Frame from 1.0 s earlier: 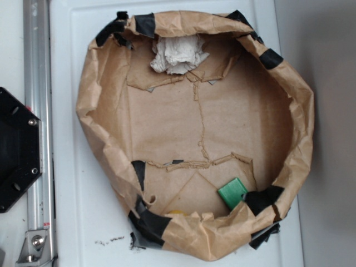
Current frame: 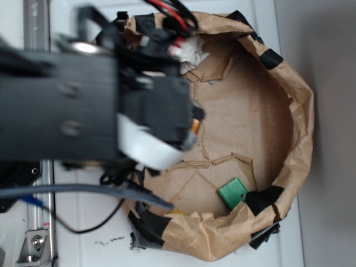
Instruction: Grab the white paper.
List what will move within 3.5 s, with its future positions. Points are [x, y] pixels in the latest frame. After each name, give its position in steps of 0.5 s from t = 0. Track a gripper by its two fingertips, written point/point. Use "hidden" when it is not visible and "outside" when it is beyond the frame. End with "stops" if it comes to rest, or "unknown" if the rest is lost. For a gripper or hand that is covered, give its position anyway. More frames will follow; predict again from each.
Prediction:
crumpled white paper: [178, 53] hidden hidden hidden hidden hidden [166, 47] [158, 40]
black robot gripper: [153, 75]/[136, 153] [188, 68]/[171, 129] [199, 46]/[174, 90] [200, 36]/[175, 74] [198, 36]/[175, 71] [197, 36]/[176, 68] [195, 36]/[178, 58] [192, 39]/[181, 56]

